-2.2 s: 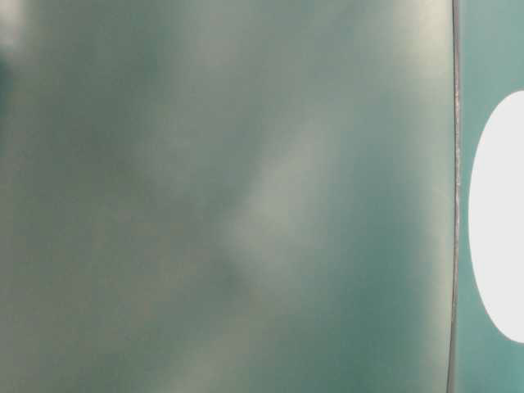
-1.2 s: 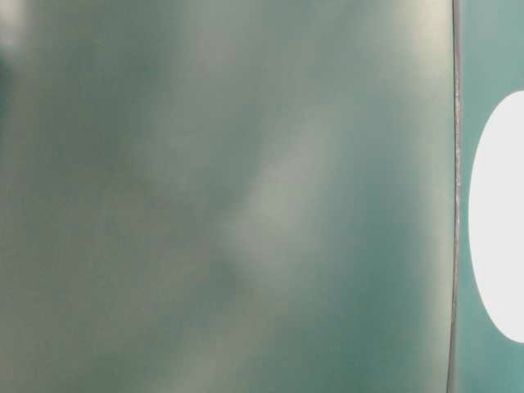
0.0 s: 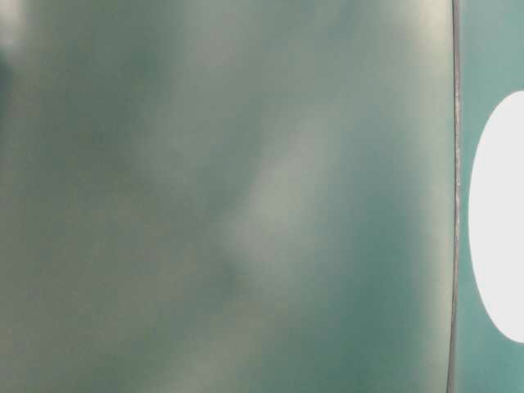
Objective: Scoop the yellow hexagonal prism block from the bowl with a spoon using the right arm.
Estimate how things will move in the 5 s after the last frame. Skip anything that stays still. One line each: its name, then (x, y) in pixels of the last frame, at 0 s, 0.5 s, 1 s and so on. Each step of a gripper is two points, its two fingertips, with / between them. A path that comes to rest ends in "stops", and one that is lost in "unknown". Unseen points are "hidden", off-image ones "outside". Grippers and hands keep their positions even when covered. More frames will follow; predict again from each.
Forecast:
red plastic spoon: hidden hidden (394, 68) (432, 108) (466, 141) (473, 138) (491, 138) (508, 141) (511, 163) (503, 188) (495, 209)
robot's right gripper: outside outside (350, 36)/(363, 43) (405, 90)/(409, 94) (433, 121)/(430, 116) (436, 119)/(432, 114) (461, 119)/(452, 113) (482, 129)/(471, 122) (483, 164)/(472, 154) (468, 192)/(458, 180) (454, 215)/(445, 201)

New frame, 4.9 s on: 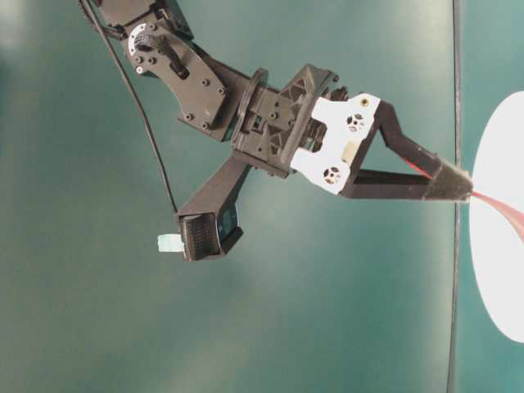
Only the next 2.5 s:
red plastic spoon: (497, 208) (484, 216) (471, 223) (459, 231) (349, 201) (280, 182)
yellow hexagonal prism block: hidden hidden hidden (491, 299) (360, 258) (278, 233)
robot's right gripper: (457, 212)/(447, 198) (445, 229)/(438, 213) (441, 235)/(433, 218) (414, 224)/(410, 209) (316, 191)/(322, 182) (245, 133)/(258, 132)

